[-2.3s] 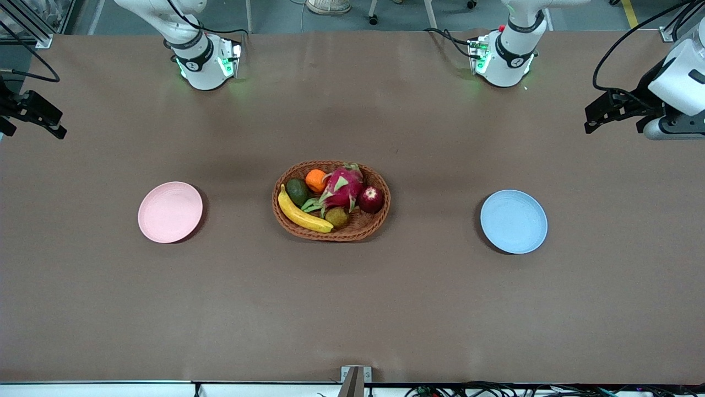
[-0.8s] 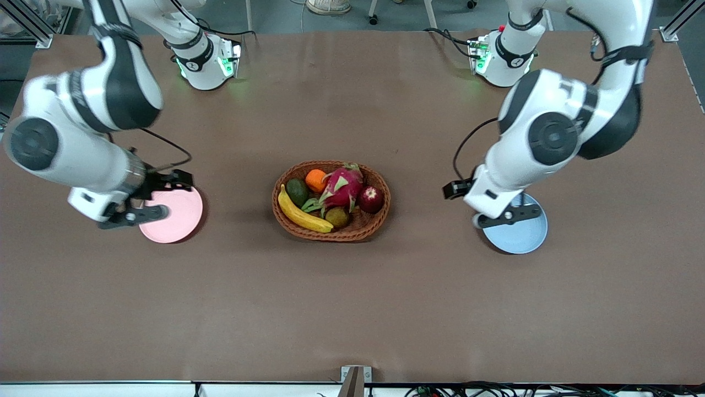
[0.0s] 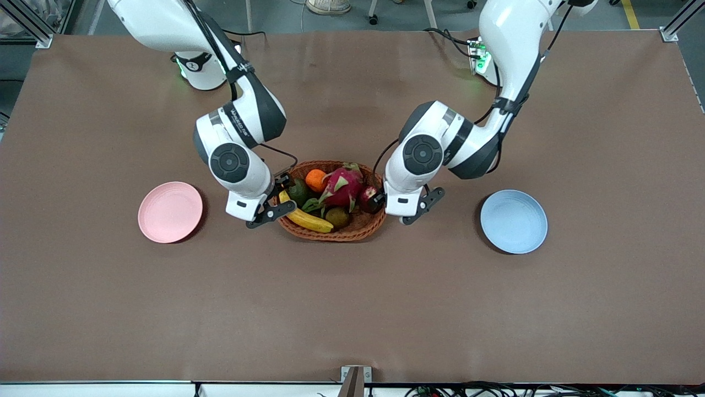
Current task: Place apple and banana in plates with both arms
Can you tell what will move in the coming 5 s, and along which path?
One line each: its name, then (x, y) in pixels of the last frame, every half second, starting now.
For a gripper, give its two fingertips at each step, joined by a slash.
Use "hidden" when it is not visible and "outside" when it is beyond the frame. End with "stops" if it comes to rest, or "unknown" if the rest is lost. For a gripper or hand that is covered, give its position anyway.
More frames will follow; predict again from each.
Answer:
yellow banana: (301, 215) (301, 215) (301, 215) (301, 215) (301, 215) (301, 215) (301, 215) (301, 215) (243, 228) (184, 242) (158, 224)
red apple: (371, 200) (371, 200) (371, 200) hidden hidden hidden hidden (508, 225) stops
robot's left gripper: (375, 201)/(399, 182) (367, 208)/(387, 187) (361, 210)/(379, 189) (360, 206)/(372, 191) (360, 206)/(373, 191) (377, 201)/(391, 185) (443, 217)/(460, 204) (503, 227)/(520, 216) (499, 223)/(516, 214) (503, 223)/(520, 213) (506, 223)/(523, 213)
robot's right gripper: (258, 201)/(285, 189) (265, 196)/(286, 187) (269, 193)/(289, 184) (271, 192)/(286, 185) (274, 192)/(290, 185) (274, 193)/(289, 187) (273, 194)/(287, 187) (276, 193)/(284, 189) (274, 196)/(276, 195) (170, 205)/(173, 205) (138, 185)/(140, 186)

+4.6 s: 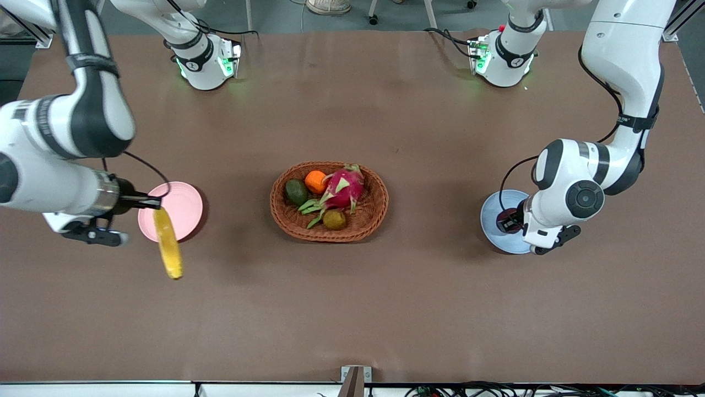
yellow banana: (167, 243) (155, 220) (165, 214) (162, 215) stops
robot's left gripper: (503, 223)/(520, 213) (506, 223)/(522, 213) (506, 229)/(532, 214) (528, 233)/(557, 217) (562, 207)/(600, 193) (580, 158)/(626, 153) (575, 133)/(621, 131) (571, 123)/(618, 123) stops
robot's right gripper: (154, 202)/(157, 203) (144, 183)/(146, 184) (157, 178)/(160, 179) (137, 177)/(158, 186) (47, 175)/(82, 185) (13, 176)/(58, 180) (10, 174)/(56, 177) (5, 165)/(52, 169) (21, 144)/(66, 147) (26, 138)/(70, 141) (27, 138)/(71, 141)

